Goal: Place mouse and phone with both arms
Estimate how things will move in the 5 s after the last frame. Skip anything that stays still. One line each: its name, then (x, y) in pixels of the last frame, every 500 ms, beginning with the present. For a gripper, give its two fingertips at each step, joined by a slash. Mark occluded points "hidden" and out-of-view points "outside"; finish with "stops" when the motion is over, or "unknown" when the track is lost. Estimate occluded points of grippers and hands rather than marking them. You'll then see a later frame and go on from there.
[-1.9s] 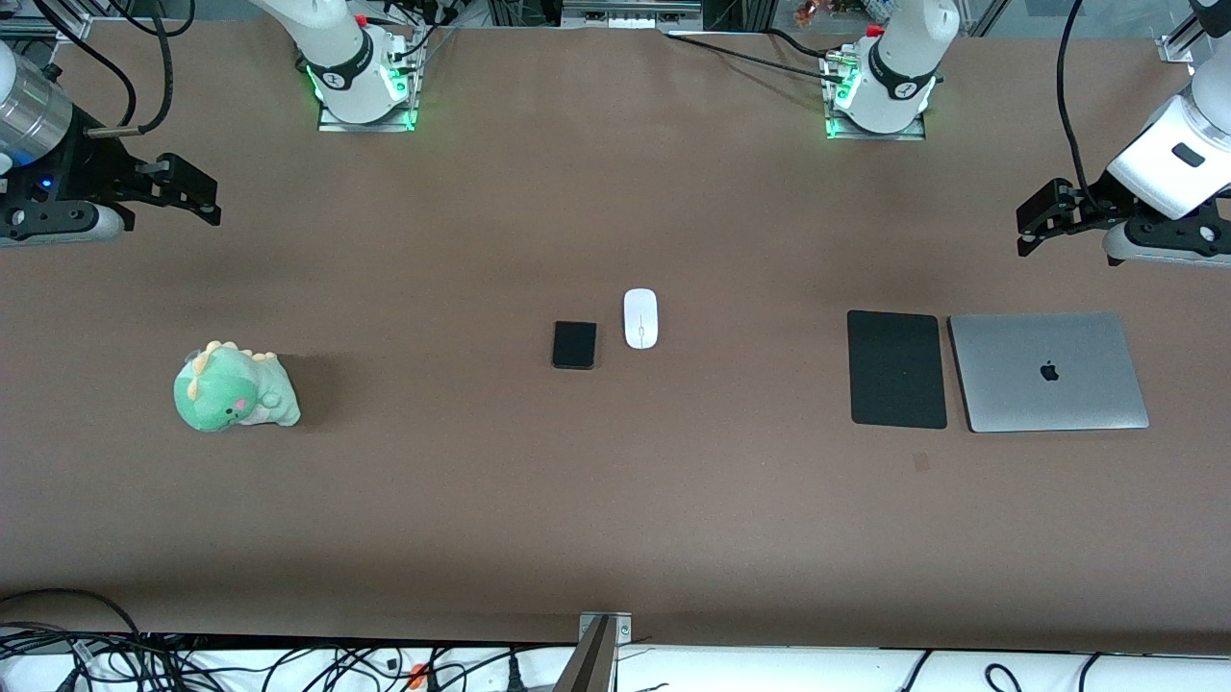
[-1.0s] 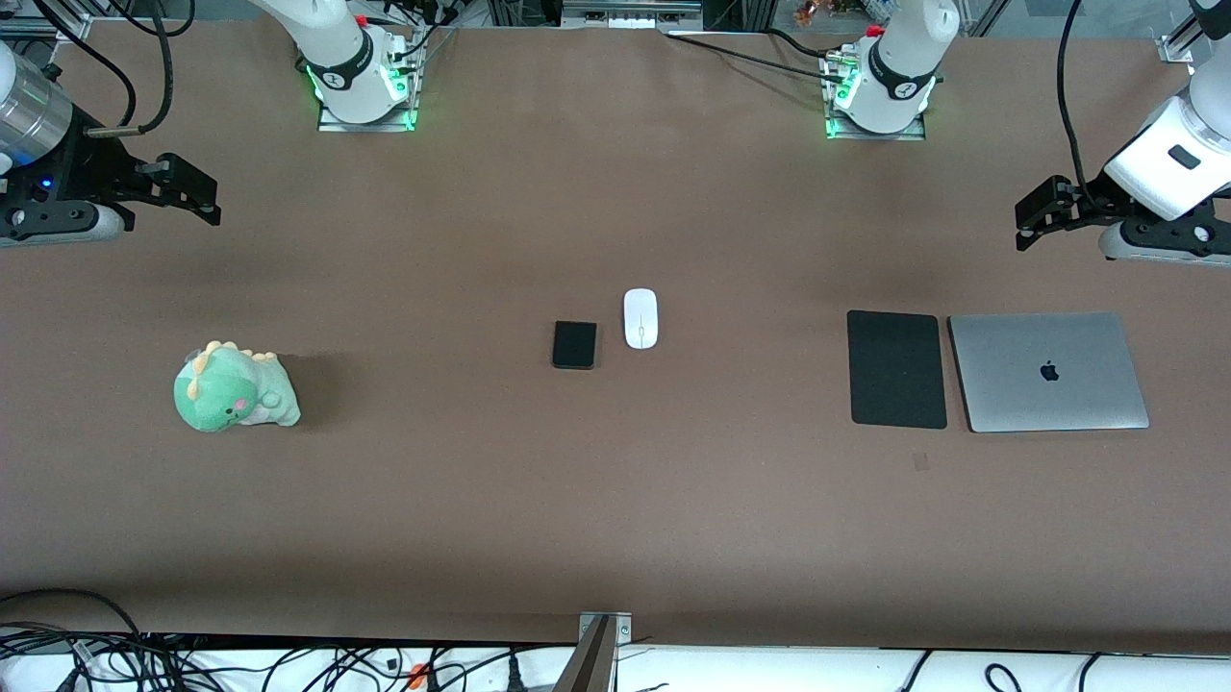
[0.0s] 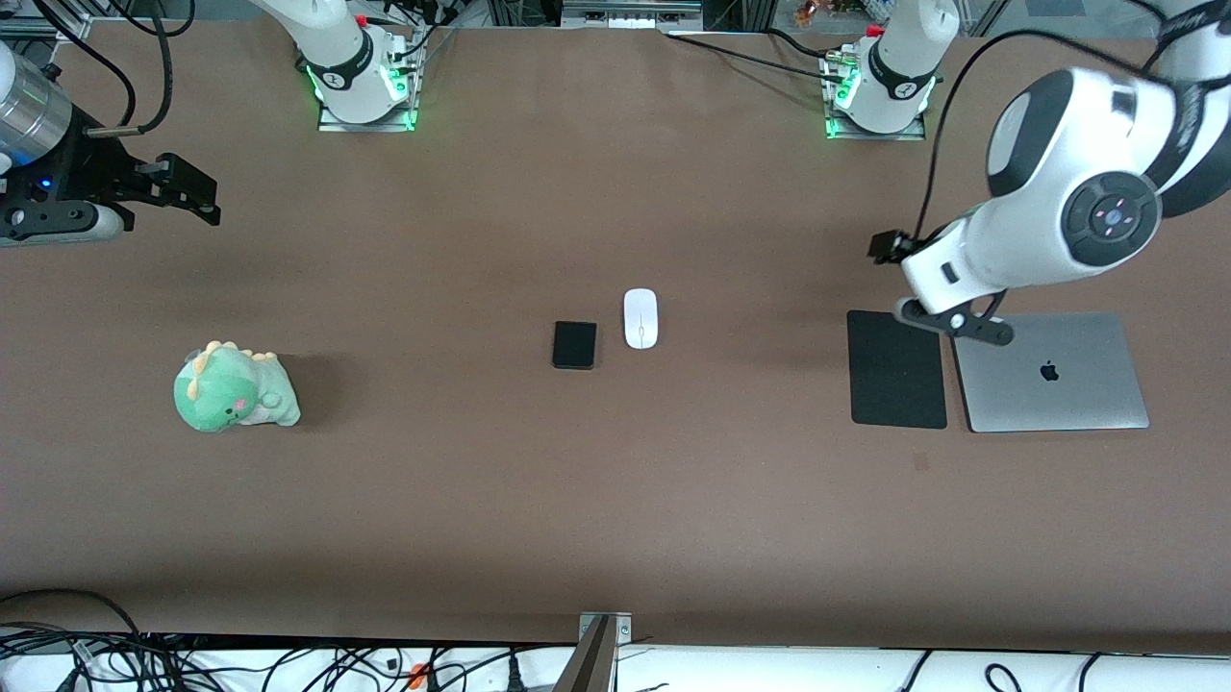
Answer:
white computer mouse: (640, 317) (640, 317) (640, 317) hidden hidden hidden hidden hidden (923, 358) (917, 362) (911, 366)
robot's left gripper: (880, 257)/(942, 274) (753, 324)/(810, 335) (641, 337)/(693, 343) (612, 323)/(660, 328) (618, 317)/(664, 321) (631, 318)/(662, 320) (718, 304)/(754, 299) (854, 339)/(893, 337) (905, 362)/(943, 362) (887, 374)/(920, 375) (879, 372)/(928, 373)
robot's right gripper: (135, 223)/(214, 218) (135, 223)/(213, 218) (135, 224)/(213, 218) (135, 224)/(213, 219) (135, 224)/(213, 219) (135, 224)/(213, 219) (135, 224)/(213, 219) (152, 235)/(229, 230) (249, 255)/(320, 243) (435, 292)/(496, 292) (538, 323)/(589, 329)

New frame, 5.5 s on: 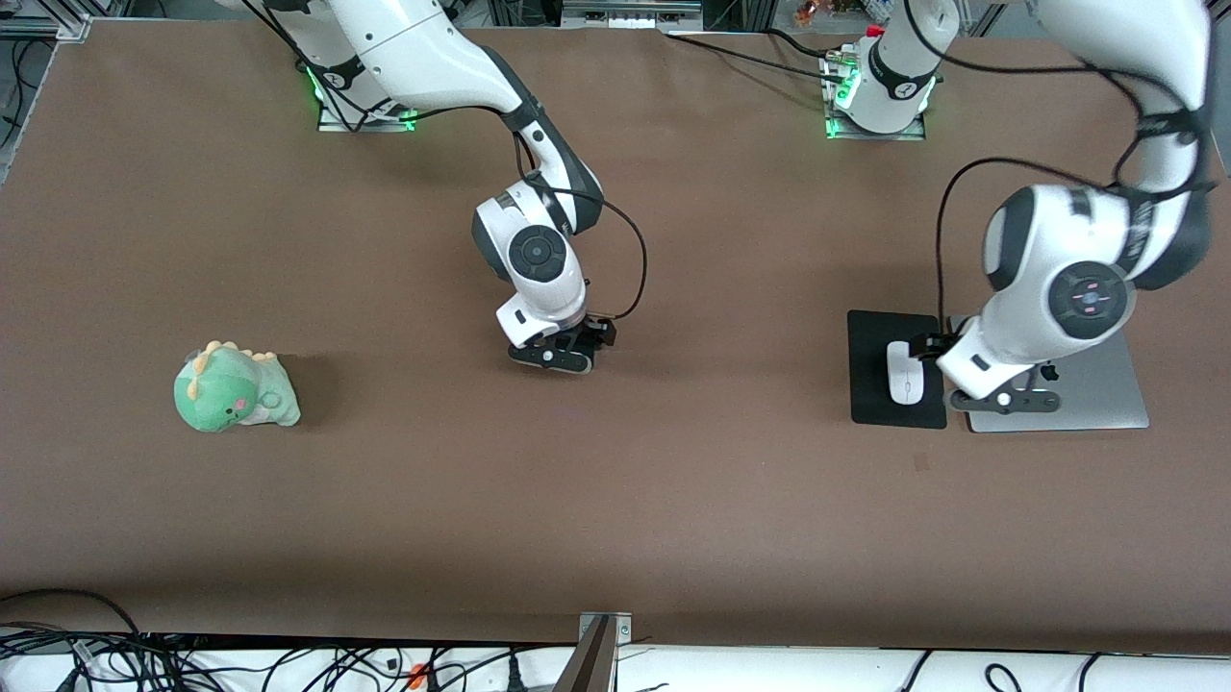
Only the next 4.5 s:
small black phone: (573, 344) (572, 344) (556, 349) (439, 369) (366, 381) stops
robot's left gripper: (921, 353)/(982, 355) (989, 317)/(1067, 332) (1041, 289)/(1125, 305) (1066, 270)/(1149, 283) (1038, 252)/(1119, 264) stops
robot's right gripper: (549, 334)/(597, 343) (555, 332)/(600, 339) (540, 341)/(580, 343) (401, 371)/(445, 366) (328, 373)/(369, 365) (334, 376)/(373, 369) (334, 384)/(384, 375) (276, 336)/(334, 324) (216, 272)/(282, 259) (174, 261)/(247, 249)

